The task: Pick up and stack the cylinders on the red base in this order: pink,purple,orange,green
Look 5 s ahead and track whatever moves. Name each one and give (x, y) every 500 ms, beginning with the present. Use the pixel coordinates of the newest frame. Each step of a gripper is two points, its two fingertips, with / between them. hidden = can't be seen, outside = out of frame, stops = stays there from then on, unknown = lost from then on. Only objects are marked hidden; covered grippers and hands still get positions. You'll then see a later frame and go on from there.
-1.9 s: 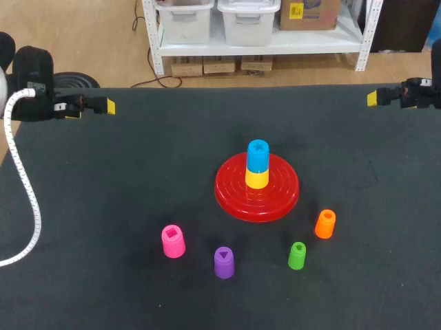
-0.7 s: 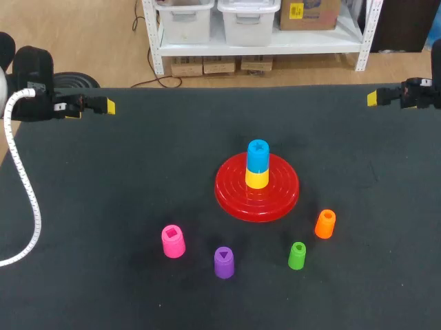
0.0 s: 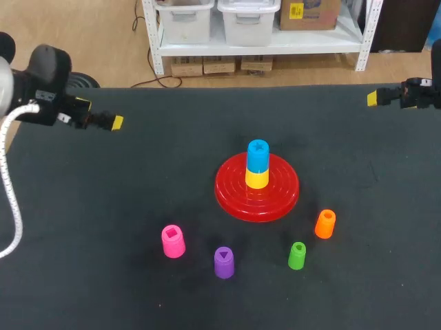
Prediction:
robot's left gripper: (89, 108)/(119, 123) (87, 111)/(101, 135) (106, 128)/(101, 166) (100, 147)/(88, 183) (103, 150)/(90, 185) stops
robot's right gripper: (371, 102)/(401, 104) (371, 102)/(401, 104) (371, 102)/(401, 104) (371, 102)/(401, 104) (371, 102)/(401, 104) (371, 102)/(401, 104) (371, 102)/(401, 104) (324, 92)/(356, 80) (252, 126)/(279, 95) (251, 125)/(277, 94) (205, 176)/(214, 139)

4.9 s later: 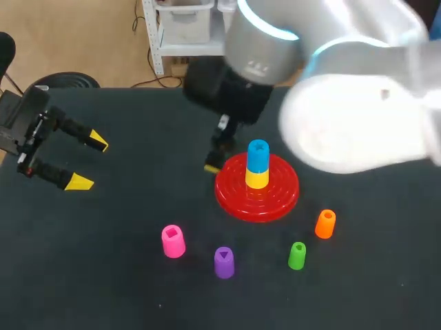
pink cylinder: (174, 241) (174, 241) (174, 241) (174, 241) (174, 241) (174, 241) (174, 242) (175, 238) (179, 216) (184, 194) (195, 172)
robot's right gripper: (213, 167)/(225, 129) (179, 208)/(184, 172) (175, 208)/(183, 172) (173, 232)/(179, 195) (166, 242)/(172, 209) (164, 249)/(171, 215) (170, 253)/(176, 217) (171, 256)/(177, 220) (172, 249)/(175, 229) (170, 237)/(172, 222) (195, 164)/(200, 148)

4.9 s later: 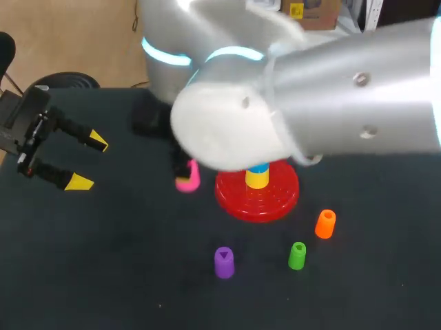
pink cylinder: (187, 176) (223, 154) (253, 137) (256, 138) (258, 135) (260, 137) (260, 140) (260, 141) (259, 140) hidden hidden
robot's right gripper: (186, 178)/(190, 163) (233, 142)/(240, 128) (250, 141)/(259, 128) (253, 142)/(261, 129) (254, 137)/(263, 124) (256, 141)/(265, 129) (257, 145)/(265, 133) (255, 145)/(264, 133) (243, 143)/(261, 114) (225, 186)/(240, 148) (214, 233)/(228, 196)

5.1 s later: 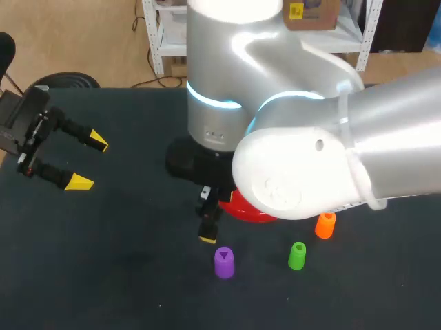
purple cylinder: (224, 263) (224, 263) (224, 263) (224, 263) (224, 264) (224, 265) (235, 224) (248, 172) (262, 120) stops
robot's right gripper: (211, 237)/(226, 200) (210, 262)/(223, 223) (220, 273)/(232, 235) (217, 280)/(230, 241) (221, 276)/(231, 245) (223, 268)/(228, 254) (220, 243)/(225, 229) (243, 156)/(249, 141) (261, 123)/(268, 111) (262, 120)/(269, 110) (259, 121)/(265, 111)

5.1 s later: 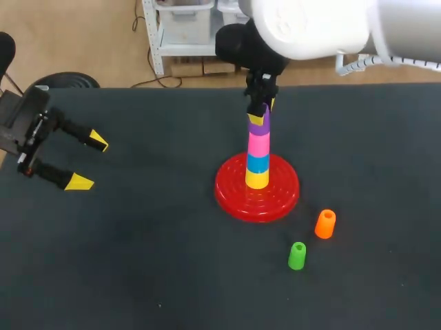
robot's right gripper: (258, 122)/(265, 112) (260, 125)/(267, 114) (259, 125)/(266, 114) (258, 127)/(278, 97) (297, 169)/(322, 138) (311, 203)/(336, 175) (313, 224)/(338, 196) (315, 236)/(340, 210) (315, 237)/(340, 212) (317, 238)/(342, 214) (322, 233)/(333, 223)

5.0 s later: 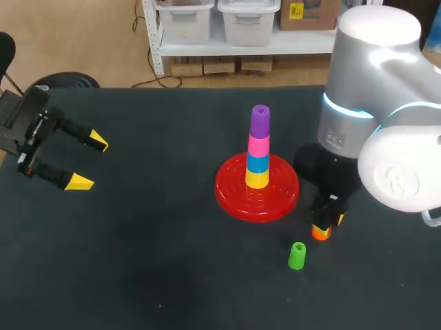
orange cylinder: (322, 226) (294, 223) (294, 223) (294, 223) (294, 223) (294, 223) (295, 225) (301, 218) stops
robot's right gripper: (322, 233)/(333, 223) (327, 227)/(328, 226) (310, 224)/(321, 212) (304, 233)/(328, 208) (305, 223)/(331, 197) (308, 218)/(333, 192) (308, 220)/(335, 194) (315, 226)/(342, 198) (308, 220)/(337, 191) (305, 229)/(332, 198) (304, 231)/(329, 200)

